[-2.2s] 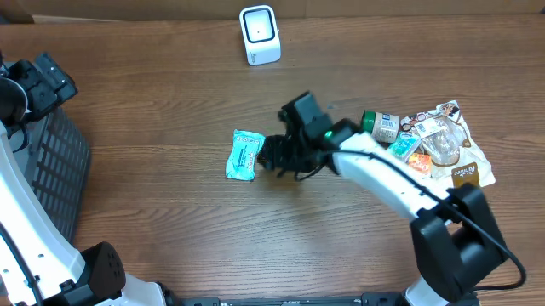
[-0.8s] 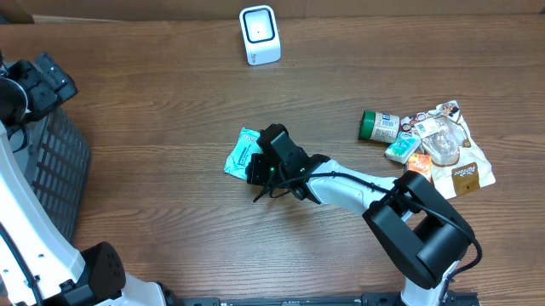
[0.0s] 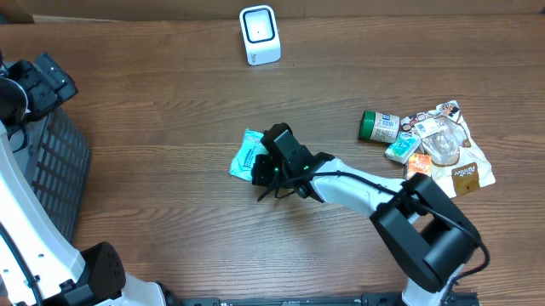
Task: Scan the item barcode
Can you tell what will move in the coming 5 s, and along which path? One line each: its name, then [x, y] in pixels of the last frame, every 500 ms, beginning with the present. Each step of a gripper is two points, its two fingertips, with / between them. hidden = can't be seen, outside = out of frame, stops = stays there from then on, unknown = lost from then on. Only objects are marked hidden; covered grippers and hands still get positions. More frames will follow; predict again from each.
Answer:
teal wipes packet: [249, 156] [261, 156] [301, 121] [302, 141] [291, 152] [284, 155] [282, 154] [273, 141] [271, 139] [271, 139] [261, 137]
robot's right gripper: [255, 173]/[255, 173] [267, 172]/[267, 172] [302, 150]/[302, 150] [312, 158]/[312, 158] [252, 196]/[269, 168] [264, 157]/[295, 152] [296, 189]/[299, 190] [300, 145]/[300, 145] [297, 130]/[314, 136] [276, 141]/[287, 144] [273, 141]/[273, 141]

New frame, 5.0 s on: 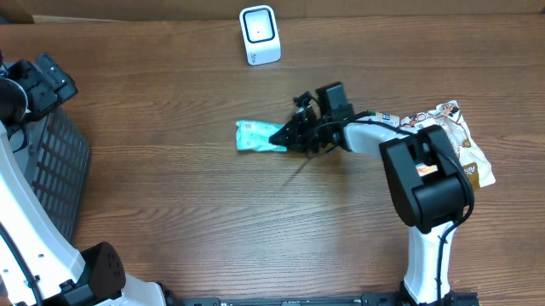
teal wipes packet: [261, 137] [277, 111] [292, 129] [290, 114] [287, 15] [275, 11] [265, 23] [258, 21] [269, 19] [259, 15] [258, 93]
robot's right gripper: [273, 141]/[273, 141] [292, 118]/[292, 118] [305, 135]/[306, 135] [303, 114]/[304, 114] [294, 19]/[295, 19] [284, 13]/[285, 12] [272, 27]/[272, 27] [269, 23]/[269, 22] [280, 20]/[280, 19] [270, 21]/[270, 20] [273, 94]/[274, 93]

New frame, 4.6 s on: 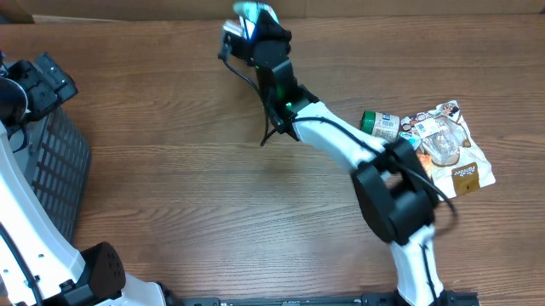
teal wipes packet: [255, 14] [259, 112] [379, 130] [380, 173] stops
robot's right gripper: [264, 16]/[265, 15] [283, 115]/[284, 114] [395, 136]/[396, 137] [388, 144]/[410, 155] [378, 145]/[404, 152] [344, 187]/[371, 183] [337, 198]/[369, 190] [332, 193]/[371, 183] [329, 184]/[368, 173] [329, 184]/[368, 173] [338, 193]/[377, 177]

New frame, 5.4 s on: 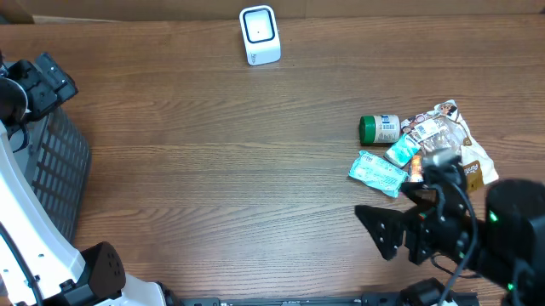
robot's left gripper: [16, 122]/[65, 86] [16, 122]/[66, 86] [16, 122]/[66, 86] [16, 122]/[66, 86] [16, 122]/[66, 86] [16, 122]/[66, 86] [15, 122]/[64, 86] [55, 118]/[107, 95] [106, 156]/[155, 150] [140, 173]/[184, 176] [141, 174]/[187, 181]
robot's right gripper: [358, 209]/[399, 186] [382, 174]/[432, 154] [381, 168]/[429, 150] [371, 176]/[415, 160] [360, 182]/[401, 170] stops

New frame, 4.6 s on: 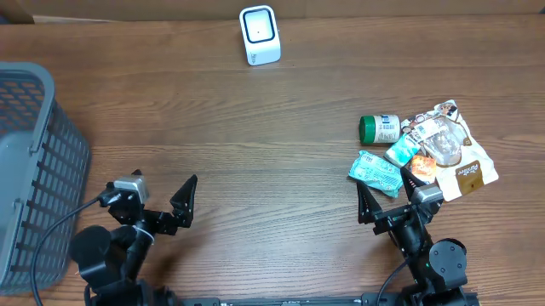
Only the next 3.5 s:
robot's left gripper: [143, 172]/[187, 177] [137, 176]/[183, 181] [123, 181]/[171, 180] [120, 181]/[168, 179] [141, 176]/[188, 181] stops

